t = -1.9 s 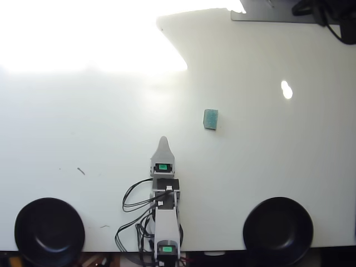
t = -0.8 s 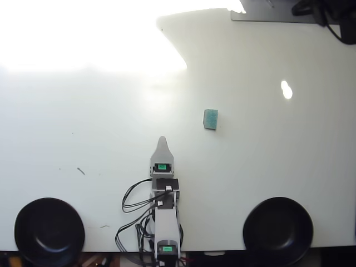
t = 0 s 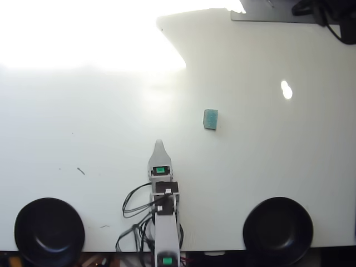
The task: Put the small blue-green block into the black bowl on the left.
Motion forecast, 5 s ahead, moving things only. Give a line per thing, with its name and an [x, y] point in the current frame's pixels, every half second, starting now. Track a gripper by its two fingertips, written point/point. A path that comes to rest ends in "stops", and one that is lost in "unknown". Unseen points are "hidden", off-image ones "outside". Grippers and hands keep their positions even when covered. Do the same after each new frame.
small blue-green block: [211, 119] [211, 119] [211, 119] [211, 119] [211, 119] [212, 119] [217, 120] [212, 113] [179, 96] [120, 111] [72, 160]
gripper: [161, 135]/[160, 153] [159, 129]/[168, 146] [168, 109]/[184, 126] [191, 103]/[207, 122] [206, 97]/[222, 117] [205, 99]/[220, 117] [218, 112]/[225, 122] [209, 106]/[216, 113] [171, 88]/[180, 93] [110, 106]/[120, 105] [56, 158]/[65, 151]

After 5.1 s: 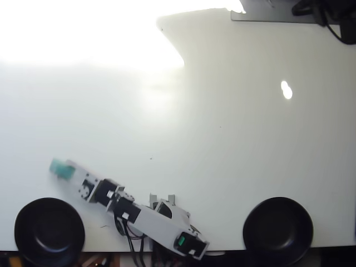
small blue-green block: [62, 170] [53, 231] [53, 235] [52, 229] [48, 225] stops
gripper: [50, 169]/[59, 162] [42, 240]/[45, 229] [43, 245]/[46, 234] [39, 248]/[45, 229] [45, 178]/[57, 171] [123, 113]/[128, 121] [170, 124]/[165, 140] [166, 131]/[163, 148] [166, 132]/[163, 149] stops

